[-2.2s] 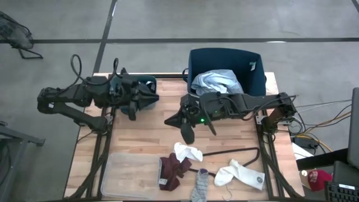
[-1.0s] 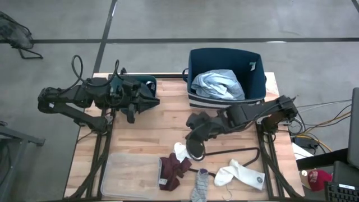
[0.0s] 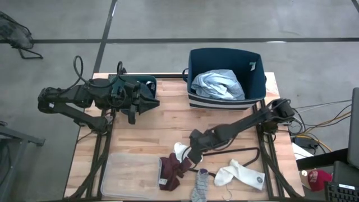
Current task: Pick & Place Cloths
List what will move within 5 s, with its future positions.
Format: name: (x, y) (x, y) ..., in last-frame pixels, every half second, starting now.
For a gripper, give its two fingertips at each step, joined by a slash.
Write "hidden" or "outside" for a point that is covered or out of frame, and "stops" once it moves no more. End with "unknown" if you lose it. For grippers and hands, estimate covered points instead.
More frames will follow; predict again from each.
small white sock: (187, 152) (186, 152) (184, 151) (181, 149) (181, 146) (176, 135) (178, 127) (177, 127) (172, 135) (156, 152) (137, 170)
robot's left gripper: (160, 102)/(160, 103) (160, 102)/(160, 104) (159, 103)/(159, 105) (162, 106)/(162, 107) (163, 107)/(163, 108) (167, 109)/(169, 116) (179, 117)/(181, 126) (180, 121)/(181, 128) (178, 129)/(178, 129) (152, 156)/(152, 156) (131, 173)/(131, 174)
robot's right gripper: (192, 153)/(196, 147) (191, 157)/(194, 152) (188, 153)/(188, 153) (184, 145)/(184, 145) (181, 143)/(181, 143) (184, 134)/(184, 134) (182, 125)/(182, 125) (178, 126)/(178, 126) (174, 126)/(174, 124) (176, 129)/(178, 124) (176, 130)/(179, 122)

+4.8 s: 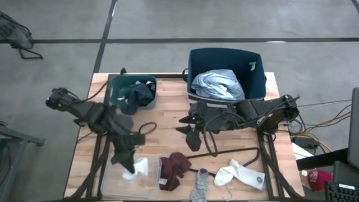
small white sock: (136, 169) (138, 172) (141, 175) stops
maroon cloth: (173, 171) (173, 171) (173, 171) (173, 171) (172, 171) (177, 162) (181, 153) (183, 145) (176, 143) (170, 140) (164, 136)
robot's left gripper: (134, 173)/(134, 173) (131, 174)/(131, 175) (131, 173)/(132, 180) (152, 167)/(150, 173) (159, 151)/(155, 156) (160, 147)/(157, 153) (162, 142)/(159, 149) (165, 127)/(166, 135) (173, 121)/(174, 135) (177, 126)/(177, 138) (173, 130)/(173, 131)
robot's right gripper: (176, 129)/(179, 122) (178, 131)/(181, 125) (182, 143)/(185, 137) (178, 154)/(180, 148) (177, 163)/(180, 157) (179, 165)/(179, 165) (179, 149)/(179, 149) (183, 134)/(183, 134) (177, 126)/(177, 126) (161, 135)/(161, 135) (165, 128)/(165, 128)

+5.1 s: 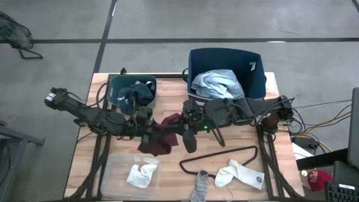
maroon cloth: (160, 137) (138, 109) (132, 96) (128, 86) (132, 92) (131, 97) stops
robot's left gripper: (171, 129)/(171, 130) (143, 96)/(144, 96) (128, 70)/(129, 70) (130, 64)/(131, 65) (138, 73)/(138, 73) (139, 93)/(140, 94) (137, 85)/(141, 89) (138, 79)/(145, 84) (145, 77)/(148, 82) (152, 84)/(152, 90) (156, 87)/(157, 93)
robot's right gripper: (165, 128)/(165, 128) (169, 129)/(172, 123) (169, 132)/(172, 124) (169, 131)/(172, 125) (169, 131)/(172, 125) (170, 130)/(172, 126) (174, 131)/(176, 127) (182, 145)/(184, 139) (200, 174)/(201, 167) (204, 173)/(206, 167) (204, 173)/(205, 169)

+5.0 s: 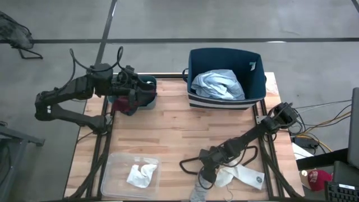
gray striped sock: (200, 187) (193, 174) (186, 160) (178, 150) (169, 143) (165, 139) (147, 154) (136, 168) (137, 175) stops
robot's left gripper: (156, 87)/(157, 93) (159, 88)/(160, 94) (161, 97)/(160, 105) (166, 119)/(162, 129) (174, 134)/(172, 143) (168, 139)/(168, 141) (152, 159)/(152, 159) (135, 174)/(135, 175) (134, 174)/(136, 179) (138, 179)/(138, 184) (150, 178)/(148, 182)
robot's right gripper: (204, 173)/(205, 169) (202, 173)/(202, 173) (191, 160)/(191, 160) (175, 139)/(175, 139) (173, 128)/(173, 128) (172, 129)/(172, 129) (179, 140)/(180, 138) (197, 156)/(199, 150) (213, 167)/(215, 161) (227, 171)/(230, 166) (227, 174)/(231, 168)

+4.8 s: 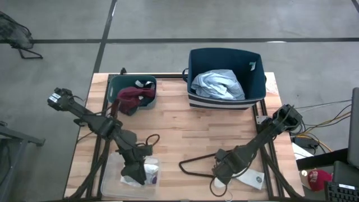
long white sock with logo: (238, 175) (238, 175) (219, 163) (200, 151) (180, 139) (182, 141) (182, 142) (171, 146) (144, 159) (130, 171) (134, 173)
robot's left gripper: (145, 181)/(144, 185) (155, 172)/(152, 176) (170, 151)/(169, 157) (175, 143)/(174, 149) (181, 135)/(181, 142) (188, 137)/(188, 144) (188, 139)/(188, 140) (177, 140)/(177, 141) (141, 166)/(141, 166) (129, 165)/(129, 165) (135, 164)/(136, 168)
robot's right gripper: (229, 171)/(232, 165) (229, 172)/(232, 167) (223, 169)/(223, 169) (208, 157)/(208, 157) (185, 136)/(185, 136) (179, 135)/(179, 135) (177, 134)/(177, 134) (177, 135)/(178, 132) (177, 132)/(181, 126) stops

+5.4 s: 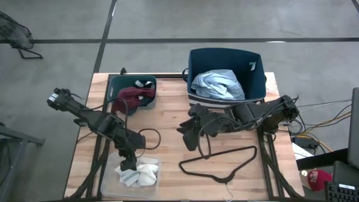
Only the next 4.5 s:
robot's left gripper: (135, 161)/(136, 170) (131, 163)/(131, 171) (137, 166)/(134, 172) (156, 142)/(153, 150) (160, 141)/(160, 141) (160, 132)/(160, 133) (144, 120)/(144, 120) (137, 114)/(137, 114) (132, 113)/(132, 114) (128, 115)/(128, 116)
robot's right gripper: (178, 129)/(180, 126) (176, 128)/(178, 125) (176, 125)/(177, 124) (175, 123)/(177, 121) (173, 122)/(173, 122) (172, 119)/(172, 119) (186, 113)/(186, 113) (208, 107)/(208, 107) (212, 109)/(212, 109) (216, 116)/(216, 116)

